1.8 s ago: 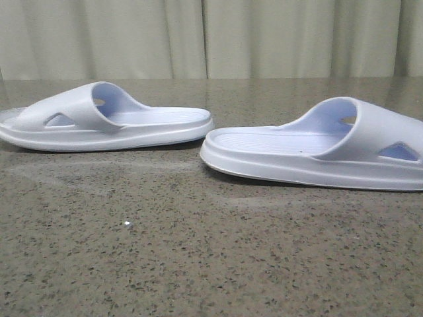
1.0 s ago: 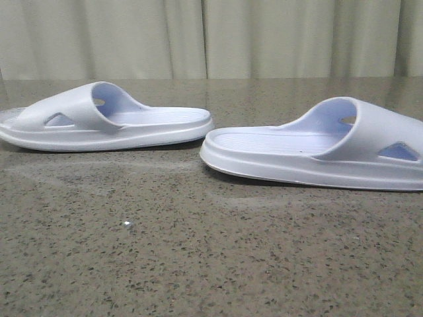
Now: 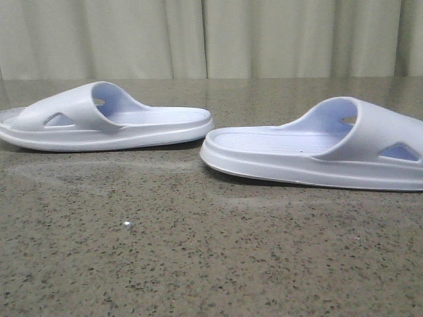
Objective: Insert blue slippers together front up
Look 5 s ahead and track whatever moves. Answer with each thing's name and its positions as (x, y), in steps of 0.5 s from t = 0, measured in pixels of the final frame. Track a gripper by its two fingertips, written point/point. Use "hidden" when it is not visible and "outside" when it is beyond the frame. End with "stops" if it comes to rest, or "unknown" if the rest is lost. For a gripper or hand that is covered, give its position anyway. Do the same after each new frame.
left gripper: outside outside outside outside outside outside outside outside (20, 103)/(1, 143) (37, 102)/(6, 144) (42, 105)/(18, 138)

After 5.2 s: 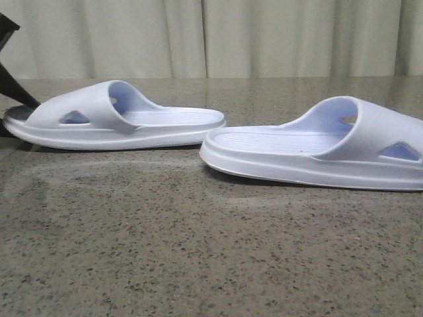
pale blue slipper: (114, 121) (122, 114) (128, 58) hidden (90, 2) (93, 2) (95, 2) (96, 3) stops
pale blue slipper: (325, 149) (325, 149) (325, 149) (325, 149) (325, 149) (325, 149) (325, 149) (325, 149) (325, 149) (322, 148) (318, 141)
left gripper: (41, 108)/(22, 136) (42, 109)/(28, 125) (42, 56)/(32, 77) outside outside outside outside outside outside outside outside

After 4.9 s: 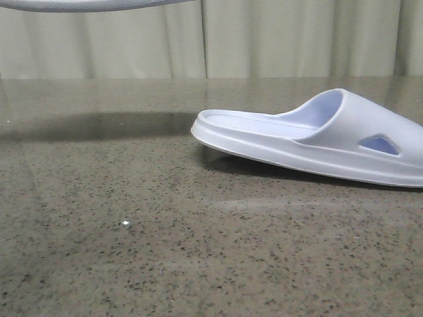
pale blue slipper: (98, 3) (102, 4) (106, 5) (126, 6) (154, 6) (165, 6) (179, 14) (195, 11) (202, 11) (210, 16) (208, 19)
left gripper: outside outside outside outside (52, 0)/(38, 9) (66, 0)/(53, 5) outside outside outside outside outside

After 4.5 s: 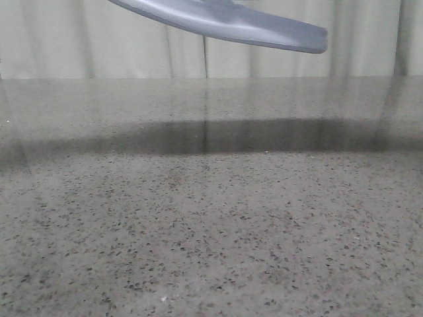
pale blue slipper: (210, 16) (208, 19) (207, 22) (205, 25) (206, 26) (180, 12) (162, 1) (184, 24) (182, 83) (179, 113) (175, 123)
pale blue slipper: hidden hidden hidden (291, 5) (292, 6) hidden hidden (294, 5) (278, 63) (262, 89) (255, 97)
left gripper: outside outside outside (118, 0)/(99, 0) (119, 0)/(100, 0) (129, 0)/(112, 4) (124, 0)/(106, 3) (102, 0)/(82, 13) (100, 46)/(76, 64) (100, 89)/(76, 105) (95, 106)/(71, 122)

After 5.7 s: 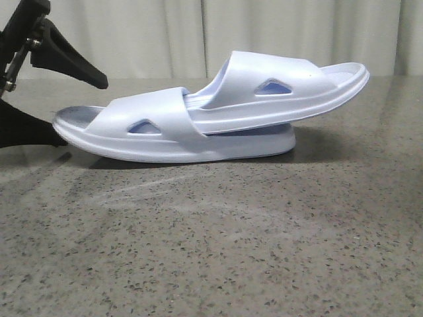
left gripper: (105, 84)/(66, 142) (62, 44)/(24, 84) outside outside outside outside outside outside outside outside outside

